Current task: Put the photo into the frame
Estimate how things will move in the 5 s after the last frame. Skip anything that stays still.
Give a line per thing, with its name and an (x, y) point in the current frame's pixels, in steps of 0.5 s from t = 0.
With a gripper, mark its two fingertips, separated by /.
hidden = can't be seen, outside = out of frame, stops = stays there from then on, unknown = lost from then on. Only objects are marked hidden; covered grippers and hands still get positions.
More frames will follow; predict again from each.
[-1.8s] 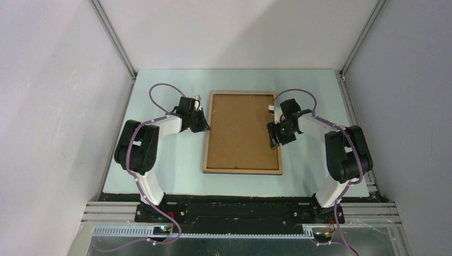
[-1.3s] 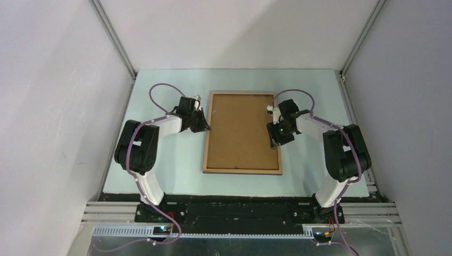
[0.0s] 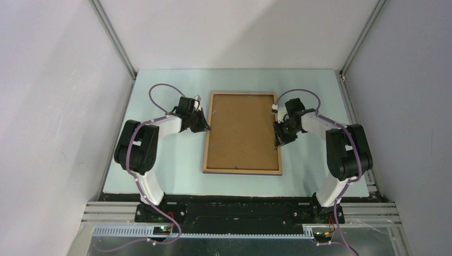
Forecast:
wooden picture frame with brown backing: (243, 132) (243, 132) (246, 136) (248, 138) (249, 139) stops
robot's left gripper: (209, 129)/(209, 129) (209, 129)/(210, 129) (212, 130)/(212, 130) (213, 132)/(214, 132) (212, 134)/(221, 132) (209, 124)/(219, 124) (211, 122)/(220, 123) (214, 121)/(218, 121) stops
robot's right gripper: (276, 146)/(280, 145) (277, 139)/(287, 138) (277, 127)/(285, 127) (281, 130)/(283, 130) stops

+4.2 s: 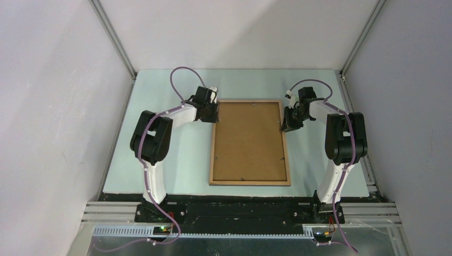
robot's left gripper: (213, 120)/(218, 121) (212, 119)/(219, 120) (213, 118)/(219, 119) (212, 118)/(219, 120) (212, 120)/(219, 121) (213, 119)/(218, 120) (214, 119)/(217, 120) (212, 119)/(219, 121) (204, 127)/(218, 131) (209, 146)/(222, 153) (209, 150)/(222, 158)

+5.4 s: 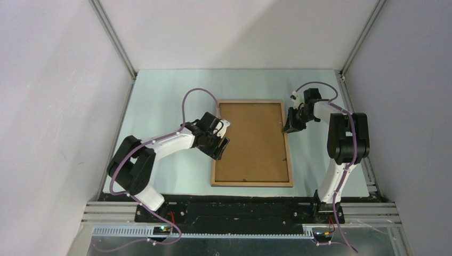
robot's left gripper: (209, 151)/(220, 158) (210, 154)/(220, 161) (212, 155)/(219, 159) (213, 155)/(218, 158) (212, 154)/(219, 158) (206, 145)/(220, 152) (207, 129)/(220, 133) (211, 132)/(220, 134) (215, 135)/(220, 136) stops
robot's right gripper: (284, 132)/(286, 132) (284, 132)/(286, 132) (284, 132)/(286, 132) (284, 132)/(286, 132) (284, 132)/(286, 132) (284, 132)/(286, 132) (284, 132)/(286, 132) (285, 135)/(287, 135) (284, 134)/(288, 135) (283, 120)/(293, 120) (268, 102)/(277, 99)

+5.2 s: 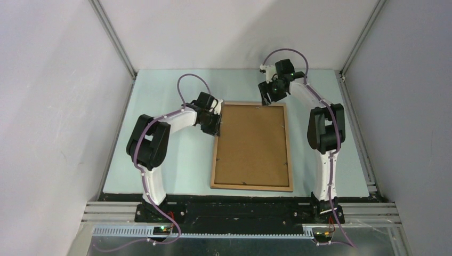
robot's right gripper: (263, 105)/(273, 100) (258, 108)/(267, 102) (259, 110)/(266, 104) (260, 110)/(266, 105) (260, 109)/(266, 105) (260, 110)/(266, 105) (260, 109)/(265, 105) (261, 108)/(264, 105) (261, 108)/(265, 105) (262, 109)/(269, 104) (262, 108)/(272, 104)

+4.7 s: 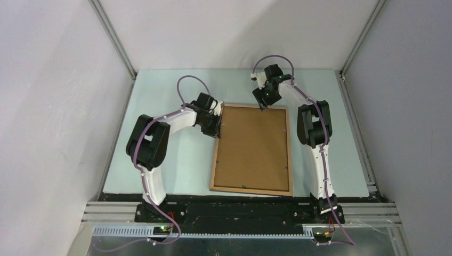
wooden picture frame with brown backing: (253, 149) (253, 149) (253, 149) (253, 149) (252, 150) (252, 149) (255, 142) (260, 135) (262, 133) (261, 133) (254, 134)
robot's left gripper: (217, 137)/(220, 138) (217, 137)/(220, 138) (217, 137)/(220, 137) (217, 137)/(220, 137) (216, 138)/(219, 138) (216, 139)/(218, 139) (212, 135)/(223, 137) (203, 131)/(215, 137) (200, 130)/(213, 136) (199, 130)/(212, 136) (191, 126)/(207, 135)
robot's right gripper: (262, 109)/(270, 104) (265, 104)/(275, 100) (285, 126)/(296, 124) (286, 142)/(296, 140) (285, 144)/(289, 144) (286, 144)/(289, 144) (287, 132)/(289, 132) (289, 117)/(292, 115) (289, 116)/(292, 115) (290, 115)/(291, 115) (276, 111)/(276, 111)

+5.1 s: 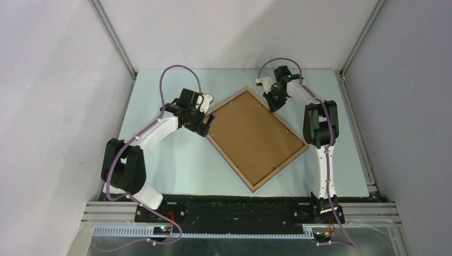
wooden picture frame with brown backing: (252, 136) (242, 145) (242, 146) (242, 146) (243, 142) (244, 140) stops
robot's left gripper: (190, 124)/(206, 133) (189, 120)/(204, 128) (196, 123)/(206, 127) (203, 124)/(204, 124) (203, 125)/(203, 125) (199, 133)/(199, 133) stops
robot's right gripper: (272, 111)/(272, 111) (254, 115)/(254, 115) (253, 116)/(253, 116) (253, 118)/(254, 116) (257, 114)/(265, 107) (278, 120)/(291, 116) (283, 140)/(296, 138) (285, 142)/(295, 141) (287, 142)/(294, 141) stops

